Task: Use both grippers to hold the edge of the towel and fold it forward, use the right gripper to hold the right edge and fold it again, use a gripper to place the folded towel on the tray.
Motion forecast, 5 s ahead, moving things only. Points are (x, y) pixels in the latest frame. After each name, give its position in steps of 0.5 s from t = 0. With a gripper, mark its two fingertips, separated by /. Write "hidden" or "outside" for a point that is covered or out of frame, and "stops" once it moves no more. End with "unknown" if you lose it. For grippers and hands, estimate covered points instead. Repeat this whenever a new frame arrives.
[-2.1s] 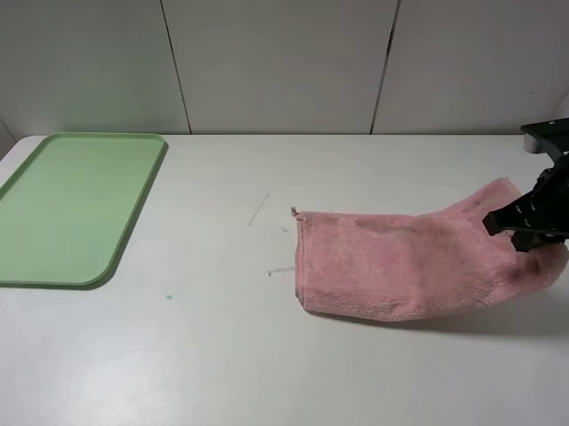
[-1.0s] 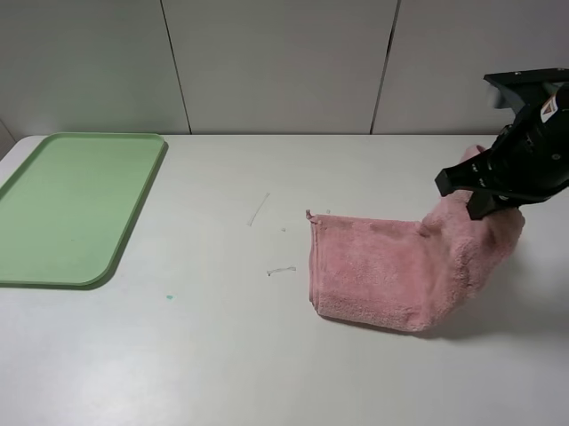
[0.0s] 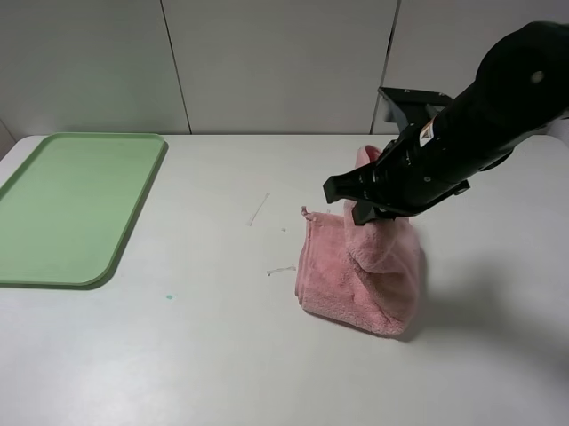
right gripper: (350, 214)/(358, 224) (329, 226)/(339, 233) (308, 237)/(319, 242) (287, 249)/(300, 252) (284, 210)/(301, 215) (292, 187)/(315, 193) (321, 181)/(354, 189) (375, 176)/(419, 189) (460, 170)/(512, 193) (521, 213)/(557, 245) outside

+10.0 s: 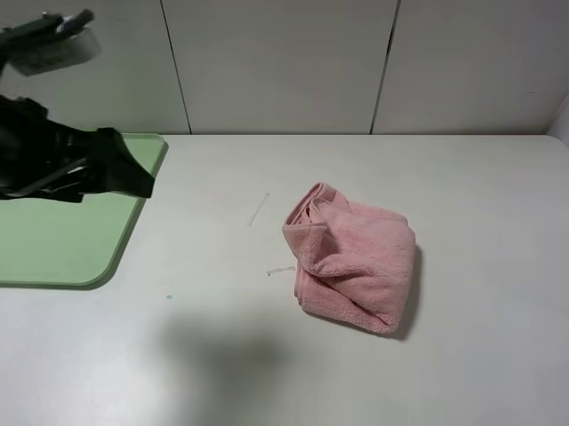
pink towel: (353, 260) (353, 260) (353, 260) (353, 260) (353, 260) (358, 261) (363, 262) (365, 263) (353, 264) (325, 251) (276, 233)
left gripper: (150, 194)/(79, 201) (253, 195)/(186, 199) (320, 221)/(255, 216) (336, 254)/(272, 245) (340, 278)/(278, 266) (352, 285)/(292, 272) (352, 285)/(310, 275) (344, 283)/(325, 278) (331, 282)/(318, 277) (302, 261)/(291, 256) (256, 245)/(246, 242)

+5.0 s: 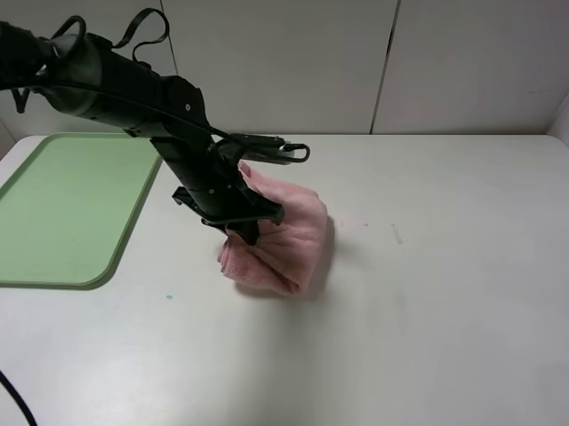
pink towel: (272, 232) (211, 215) (140, 203) (91, 198) (59, 198) (49, 202) (48, 219) stops
left gripper: (252, 244)/(242, 241) (194, 224)/(184, 221) (124, 208)/(114, 206) (75, 204)/(64, 202) (44, 203)/(33, 202) (39, 206)/(19, 204) (58, 215)/(0, 214) (55, 216)/(0, 215) (43, 202)/(0, 203) (29, 194)/(0, 196) outside

